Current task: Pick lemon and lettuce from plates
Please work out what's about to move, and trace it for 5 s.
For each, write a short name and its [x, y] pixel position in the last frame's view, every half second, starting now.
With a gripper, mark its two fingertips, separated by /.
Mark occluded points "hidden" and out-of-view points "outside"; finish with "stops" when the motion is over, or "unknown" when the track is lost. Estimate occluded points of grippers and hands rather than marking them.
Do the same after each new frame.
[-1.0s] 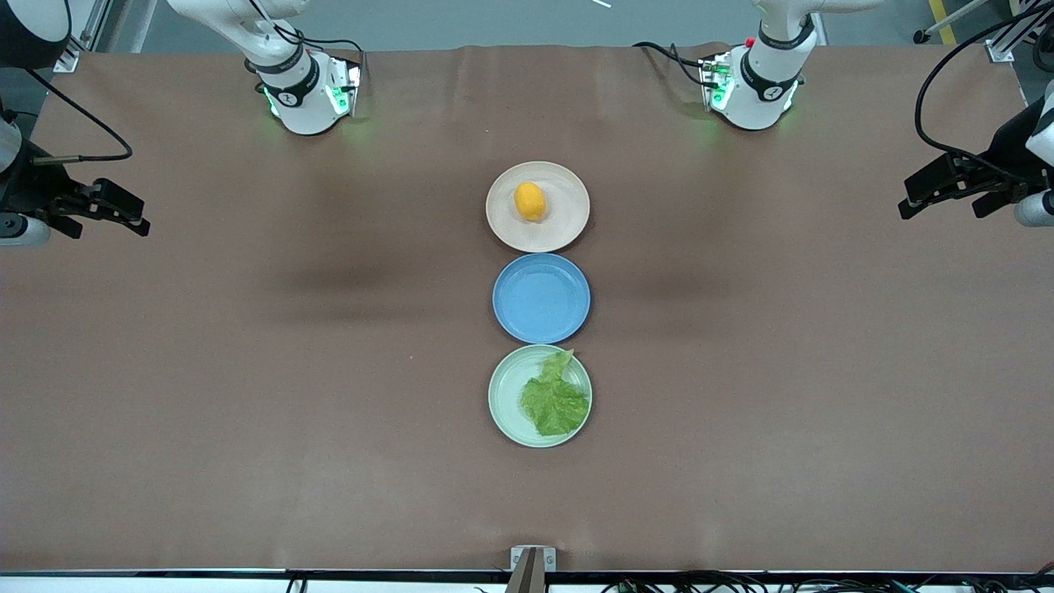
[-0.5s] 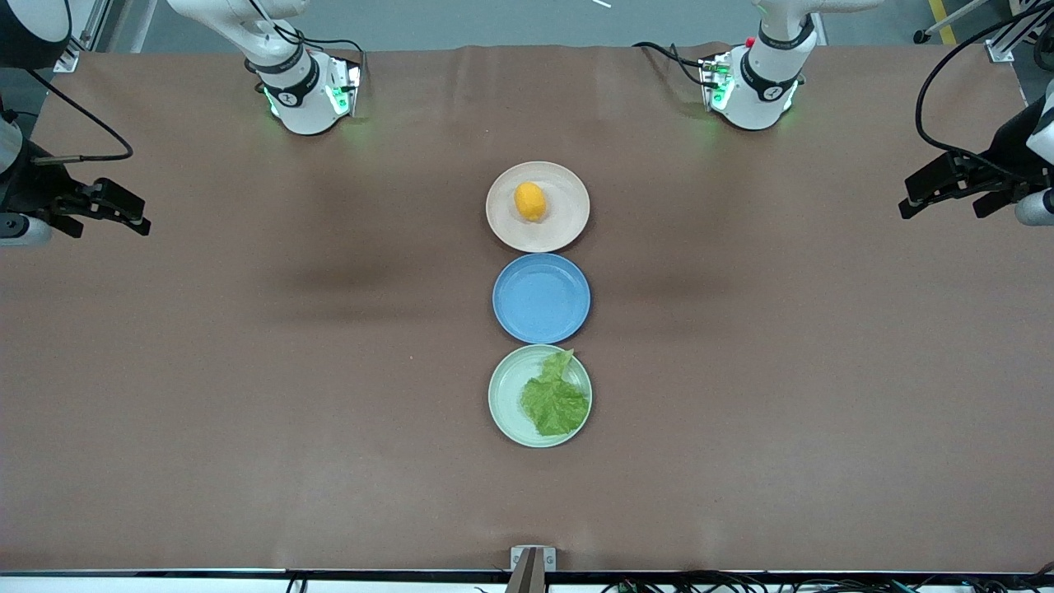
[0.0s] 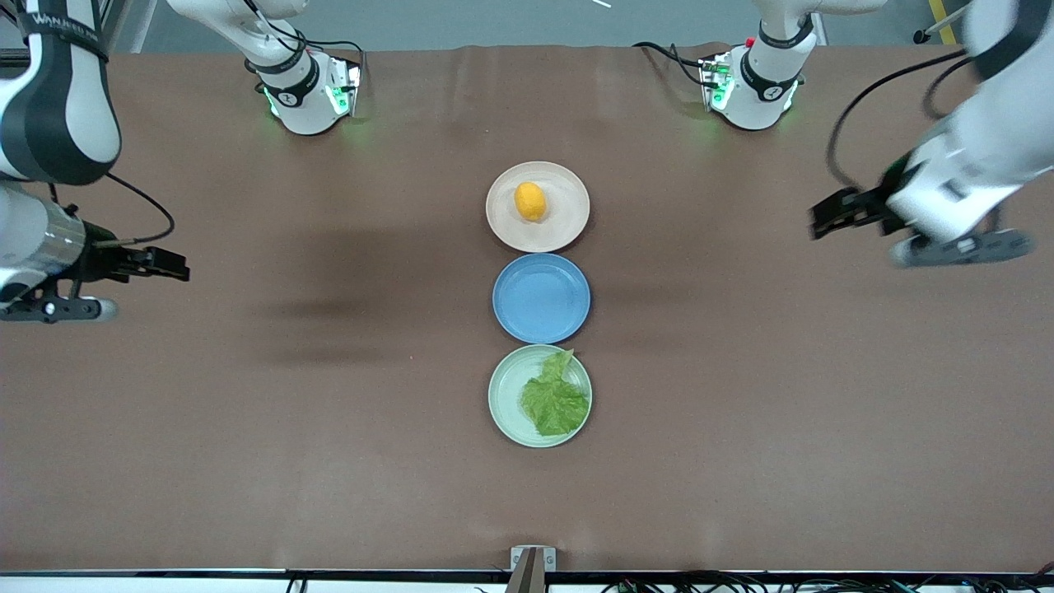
yellow lemon: [530, 201] [530, 201] [530, 201] [530, 201] hidden [530, 201] [530, 205] [513, 216] [402, 261] [303, 302] [300, 309]
green lettuce leaf: [555, 397] [555, 397] [555, 397] [555, 397] [555, 397] [555, 397] [557, 398] [570, 394] [644, 367] [711, 342] [718, 338]
robot's left gripper: [821, 233]/[885, 229] [654, 315]/[706, 299] [569, 385]/[605, 358] [550, 394]/[577, 363] [551, 401]/[576, 372] [553, 402]/[569, 382] [559, 396]/[560, 394] [562, 397]/[563, 396] [642, 371]/[642, 370] [719, 339]/[719, 338] [738, 326]/[740, 325]
robot's right gripper: [128, 275]/[184, 274] [264, 239]/[314, 250] [445, 188]/[492, 194] [493, 212]/[535, 216] [511, 200]/[551, 203] [511, 193]/[551, 195] [515, 198]/[547, 200] [511, 208]/[541, 213] [382, 246]/[417, 253] [285, 294]/[318, 299] [271, 315]/[302, 317]

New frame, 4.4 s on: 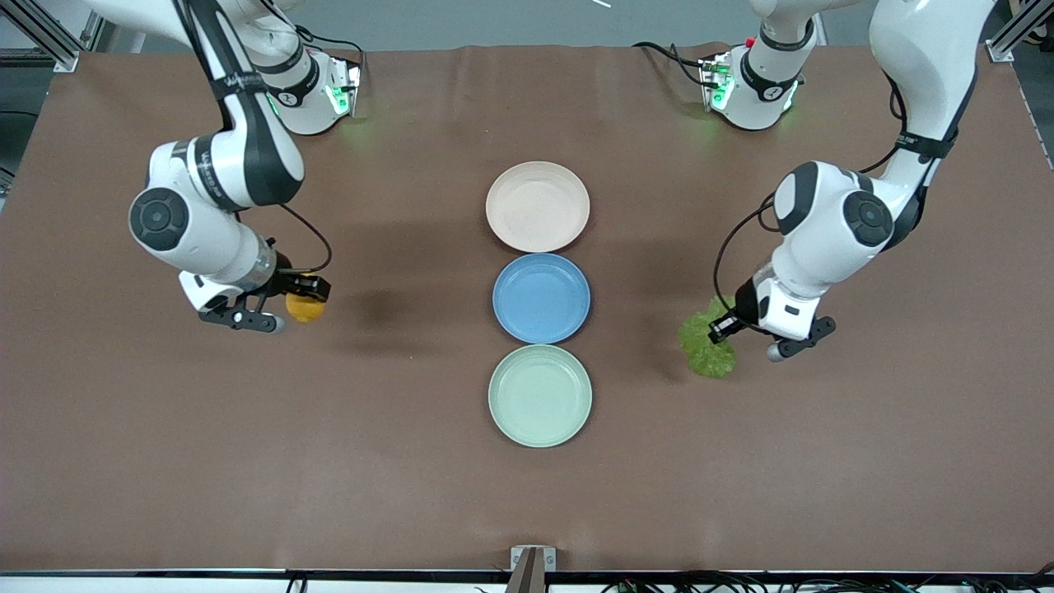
green lettuce leaf: [710, 343] [717, 338] [725, 334] stops
robot's left gripper: [713, 340]/[714, 340] [738, 326]/[740, 326] [740, 330]/[762, 325] [809, 276]/[860, 273] [892, 230]/[955, 225] [912, 222]/[978, 217] [913, 225]/[979, 220] [903, 214]/[971, 211] [904, 205]/[972, 202] [912, 201]/[980, 196] [912, 200]/[981, 197]
robot's right gripper: [290, 291]/[323, 297] [271, 313]/[302, 316] [280, 317]/[310, 319] [274, 313]/[314, 315] [184, 301]/[237, 299] [90, 292]/[152, 293] [84, 280]/[145, 283] [77, 270]/[139, 272] [85, 229]/[146, 229] [79, 227]/[141, 227] [77, 222]/[139, 222]

